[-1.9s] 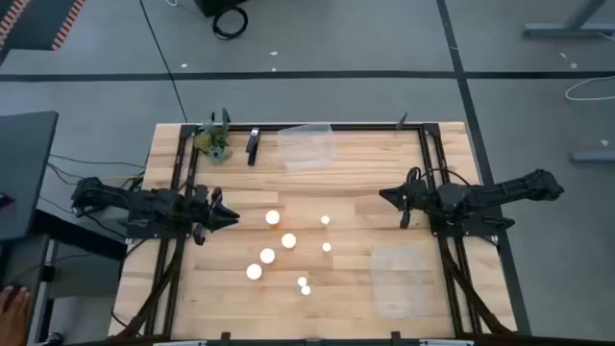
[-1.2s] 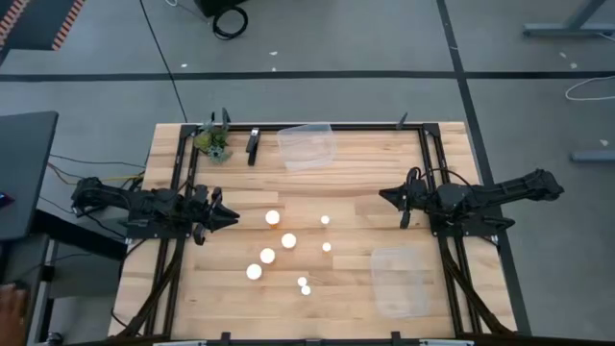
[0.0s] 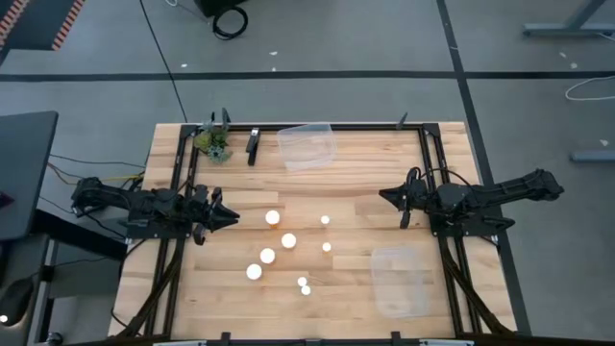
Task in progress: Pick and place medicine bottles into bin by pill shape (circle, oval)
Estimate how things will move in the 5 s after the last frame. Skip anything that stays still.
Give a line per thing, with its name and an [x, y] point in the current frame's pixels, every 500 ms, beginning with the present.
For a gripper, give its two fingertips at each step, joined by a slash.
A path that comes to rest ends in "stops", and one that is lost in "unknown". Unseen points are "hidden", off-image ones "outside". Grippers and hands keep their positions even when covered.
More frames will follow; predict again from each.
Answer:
robot's left gripper: [240, 217]/[238, 222] [236, 213]/[234, 217] [242, 203]/[241, 207] [251, 195]/[252, 203] [258, 196]/[260, 208] [254, 201]/[257, 216] [264, 206]/[264, 226] [273, 207]/[270, 228] [277, 208]/[274, 229] stops

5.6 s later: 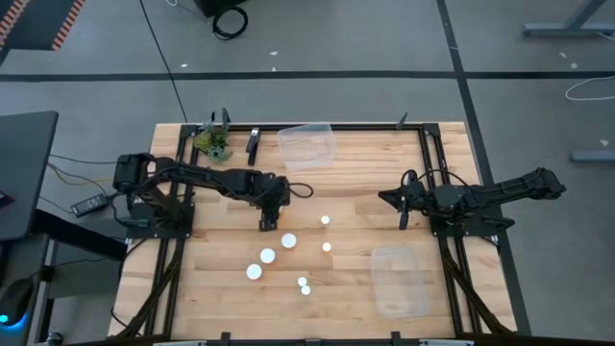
orange pill bottle with white cap: [278, 208] [290, 184] [297, 158] hidden hidden hidden hidden hidden hidden hidden hidden
robot's left gripper: [279, 202]/[280, 214] [290, 178]/[292, 191] [298, 147]/[302, 159] [301, 137]/[306, 149] [307, 134]/[310, 145] [316, 128]/[320, 140] [314, 136]/[319, 146] [311, 139]/[315, 150] [310, 138]/[314, 152] [313, 135]/[316, 152] [316, 164]/[315, 180]

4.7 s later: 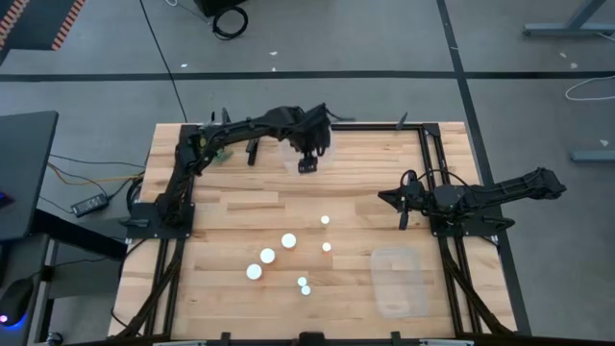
robot's left gripper: [314, 146]/[315, 163] [317, 175]/[316, 192] [301, 198]/[301, 215] [281, 217]/[283, 235] [282, 223]/[284, 242] [282, 227]/[283, 251] [291, 228]/[292, 252] [293, 233]/[293, 250] [292, 234]/[292, 247] [295, 210]/[296, 223] [300, 176]/[303, 187]

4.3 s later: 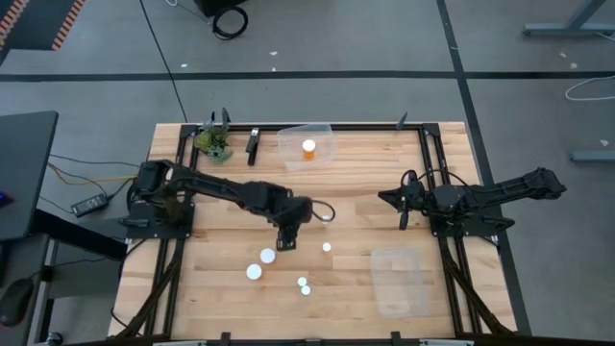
robot's left gripper: [295, 220]/[295, 233] [297, 189]/[300, 201] [298, 150]/[302, 161] [292, 137]/[298, 146] [291, 140]/[297, 149] [290, 141]/[295, 151] [288, 141]/[294, 153] [298, 135]/[303, 150] [302, 140]/[305, 153] [306, 139]/[308, 149] [307, 139]/[309, 148]

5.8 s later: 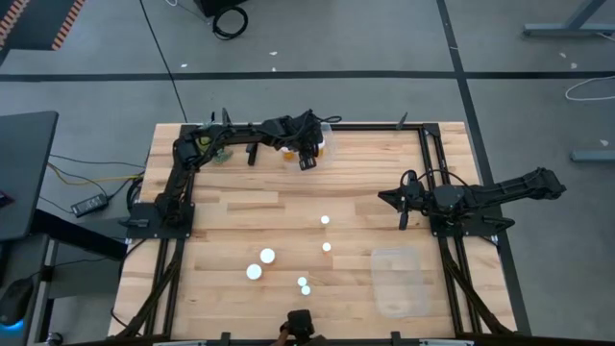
robot's left gripper: [311, 142]/[313, 151] [304, 140]/[307, 149] [311, 155]/[312, 165] [301, 198]/[301, 209] [283, 212]/[283, 224] [267, 225]/[268, 237] [250, 253]/[252, 265] [241, 265]/[248, 281] [246, 260]/[256, 282] [250, 260]/[260, 281] [253, 263]/[259, 277]

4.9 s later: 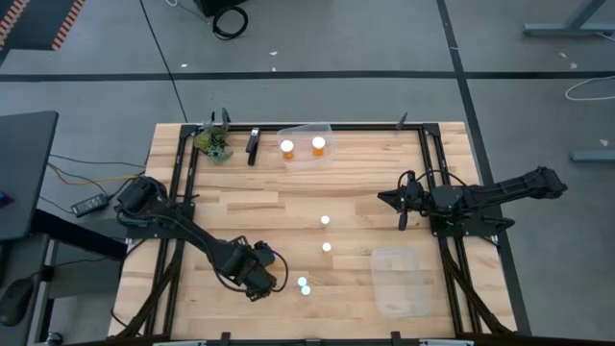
robot's left gripper: [252, 262]/[259, 278] [250, 261]/[255, 274] [250, 241]/[254, 254] [267, 219]/[270, 232] [294, 174]/[299, 186] [297, 133]/[304, 143] [300, 132]/[307, 141] [300, 142]/[306, 151] [299, 143]/[306, 154] [300, 141]/[308, 155] [309, 132]/[315, 147]

